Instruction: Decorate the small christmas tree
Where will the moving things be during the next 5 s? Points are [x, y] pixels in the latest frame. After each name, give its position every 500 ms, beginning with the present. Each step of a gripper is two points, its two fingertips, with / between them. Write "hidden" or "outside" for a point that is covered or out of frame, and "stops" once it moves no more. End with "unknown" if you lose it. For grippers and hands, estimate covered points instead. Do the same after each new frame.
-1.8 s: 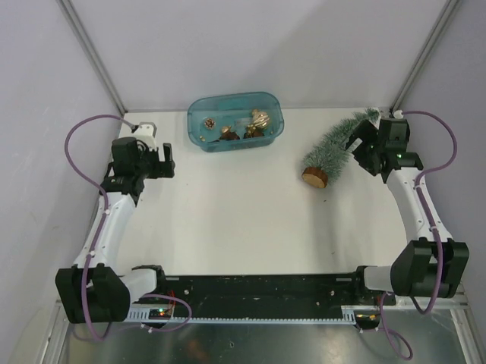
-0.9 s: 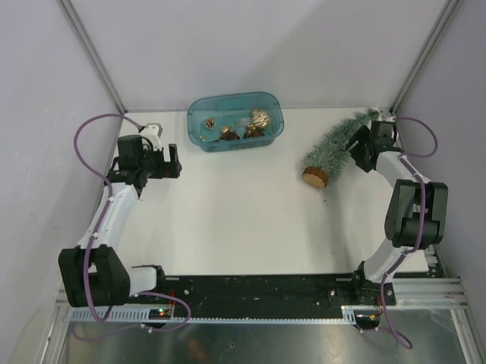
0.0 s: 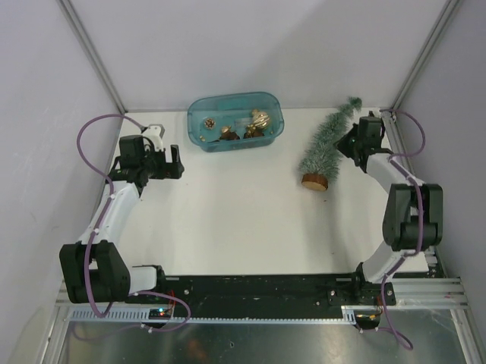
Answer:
small frosted green christmas tree: [325, 149] [296, 165] [282, 167] [271, 175] [256, 192] [255, 202] [270, 202] stops
robot's left gripper: [159, 167]/[182, 168] [160, 169]/[183, 169] [161, 169]/[184, 169] [159, 167]/[183, 167] [159, 167]/[183, 167] [161, 167]/[185, 168] [165, 167]/[188, 168] [173, 157]/[197, 160] [216, 128]/[236, 135] [237, 126]/[253, 136] [244, 131]/[246, 132]
robot's right gripper: [335, 144]/[335, 144] [314, 159]/[314, 159] [294, 169]/[294, 169] [271, 185]/[271, 185] [262, 201]/[262, 201] [272, 216]/[272, 216] [281, 221]/[284, 220] [281, 226]/[296, 221] [308, 210]/[322, 207] [324, 194]/[338, 196] [325, 189]/[333, 190]

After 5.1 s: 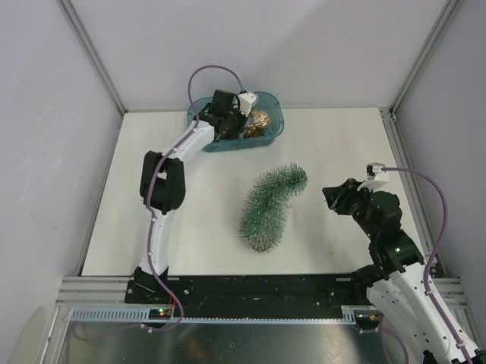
wire string lights with clear battery box: hidden hidden [196, 164] [210, 143] [193, 180] [218, 134] [209, 175] [218, 139] [208, 173] [201, 140] [157, 177]
robot's left gripper: [245, 130]/[245, 130] [231, 93]/[231, 93] [205, 73]/[205, 73] [193, 94]/[193, 94] [197, 96]/[197, 96] [204, 91]/[204, 91] [211, 92]/[211, 92] [210, 91]/[210, 91] [207, 88]/[207, 88] [178, 89]/[178, 89] [154, 104]/[154, 104]
robot's right gripper: [324, 189]/[331, 189] [325, 184]/[330, 185] [326, 182]/[330, 182] [324, 152]/[338, 151] [299, 141]/[317, 133] [272, 140]/[287, 121] [269, 133]/[284, 115] [263, 129]/[276, 111] [277, 120]/[277, 120] [332, 101]/[332, 101] [369, 106]/[369, 106]

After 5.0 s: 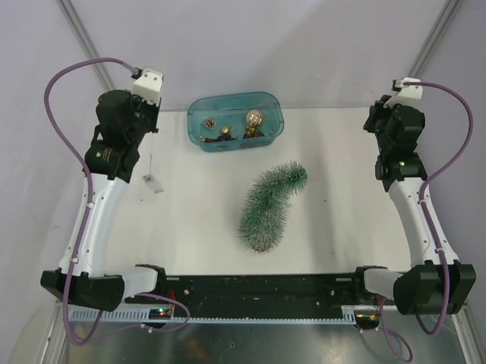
wire string lights with clear battery box: [153, 181] [175, 177] [163, 222] [167, 226] hidden [169, 226] hidden [179, 219] [205, 221] [214, 223] [218, 223]
robot's left gripper: [152, 104]/[152, 104] [142, 120]/[142, 120] [208, 180]/[208, 180] [204, 187]/[214, 202] [192, 221]/[197, 237] [181, 205]/[187, 219] [186, 220]/[187, 225] [197, 214]/[197, 214] [223, 213]/[223, 214] [214, 197]/[217, 204] [211, 177]/[216, 197]
robot's right gripper: [373, 107]/[373, 107] [416, 121]/[416, 121] [416, 139]/[416, 139] [415, 138]/[415, 138] [438, 108]/[438, 108] [451, 111]/[451, 111] [464, 95]/[464, 95] [463, 95]/[463, 95] [464, 96]/[464, 96] [465, 124]/[465, 124] [452, 183]/[452, 183]

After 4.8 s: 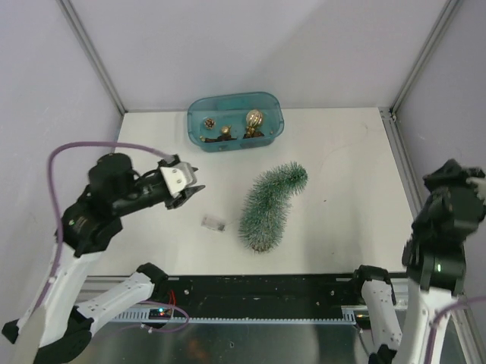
wire string lights with clear battery box: [215, 224] [224, 222] hidden hidden hidden hidden hidden hidden hidden [230, 221] [230, 221]
robot's left gripper: [201, 170]/[207, 185] [260, 206]/[256, 228] [301, 211]/[297, 236] [303, 235]/[288, 267] [318, 224]/[309, 256] [321, 245]/[317, 257] [316, 257]/[316, 257] [284, 271]/[284, 271] [245, 252]/[245, 252] [232, 245]/[232, 245] [228, 246]/[228, 246]
robot's right gripper: [454, 159]/[454, 159] [458, 229]/[458, 229] outside outside outside outside outside outside [424, 173]/[424, 173] [377, 122]/[377, 122] [356, 84]/[356, 84]

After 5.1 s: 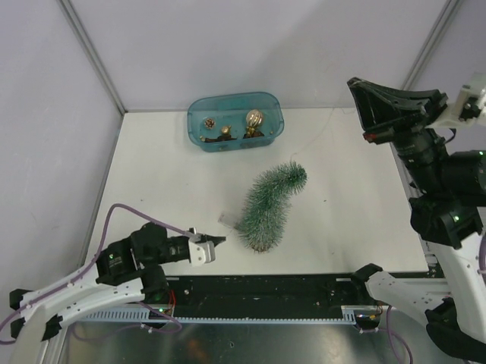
wire string lights with clear battery box: [230, 221] [230, 221] [230, 221] [230, 221] [230, 221] [230, 221] [230, 221] [230, 221] [230, 221] [230, 221] [245, 222]
robot's left gripper: [226, 238]/[226, 238] [219, 201]/[219, 201] [235, 168]/[240, 173] [240, 159]/[255, 177] [223, 150]/[243, 174] [226, 159]/[241, 186] [241, 178]/[240, 215] [297, 217]/[283, 255] [352, 219]/[347, 246] [345, 195]/[347, 220] [343, 200]/[343, 202]
robot's right gripper: [348, 76]/[348, 76] [319, 63]/[319, 63] [342, 73]/[342, 73] [397, 86]/[397, 86] [423, 122]/[423, 122] [442, 165]/[442, 165] [439, 208]/[439, 208] [437, 215]/[437, 215] [442, 220]/[442, 220] [451, 225]/[451, 225] [462, 231]/[462, 231]

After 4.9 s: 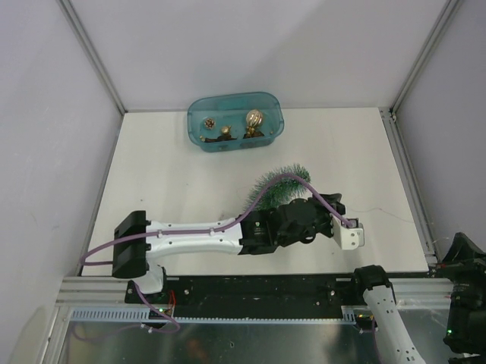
small frosted green christmas tree: [271, 206] [272, 212] [268, 214] [262, 214] [257, 213] [257, 215] [256, 214] [255, 213] [254, 215] stops
wire string lights with clear battery box: [230, 221] [287, 228] [312, 222] [299, 203] [287, 194] [250, 205] [247, 201] [244, 198] [243, 201] [243, 206] [245, 207]
robot's left gripper: [342, 197]/[343, 205] [332, 225]/[332, 225] [292, 235]/[292, 235] [263, 222]/[263, 224] [258, 220]/[258, 220] [255, 219]/[255, 219] [242, 218]/[243, 224] [228, 193]/[239, 227] [211, 185]/[226, 217] [215, 187]/[228, 221] [205, 154]/[225, 189]
robot's right gripper: [462, 231]/[462, 231] [457, 221]/[457, 221] [442, 197]/[442, 197] [387, 147]/[387, 147] [343, 125]/[343, 125] [232, 170]/[232, 170] [212, 140]/[212, 140] [202, 117]/[202, 117] [186, 121]/[186, 121] [180, 125]/[180, 125] [194, 123]/[194, 123]

